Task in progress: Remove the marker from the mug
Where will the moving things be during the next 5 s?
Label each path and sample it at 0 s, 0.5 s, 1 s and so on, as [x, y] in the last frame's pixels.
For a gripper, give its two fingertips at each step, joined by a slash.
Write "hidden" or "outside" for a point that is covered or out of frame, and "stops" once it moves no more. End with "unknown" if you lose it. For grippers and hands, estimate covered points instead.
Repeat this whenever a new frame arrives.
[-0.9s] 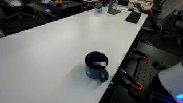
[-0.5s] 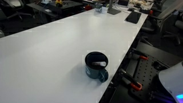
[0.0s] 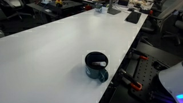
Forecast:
marker: [98, 64] [98, 64] [98, 64] [98, 64] [98, 64] [98, 64] [98, 64] [98, 64] [99, 64] [100, 63] [101, 62]
gripper: outside [96, 14]/[80, 15] [96, 17]/[81, 18] [93, 37]/[78, 43] [95, 52]/[81, 61] [95, 53]/[81, 61] [97, 52]/[84, 61] [100, 54]/[89, 63] [104, 56]/[95, 65] [105, 61]/[101, 65] [105, 63]/[103, 65]

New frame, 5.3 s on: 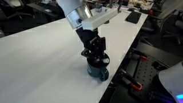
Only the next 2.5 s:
marker: [100, 62] [96, 50] [85, 28] [71, 21] [77, 36] [77, 44]
dark green mug: [98, 65] [94, 62] stops
gripper: [104, 61]/[101, 64] [100, 51]/[98, 53] [87, 27]/[84, 29] [73, 21]/[69, 22] [78, 37]/[75, 37] [82, 44]/[77, 45]

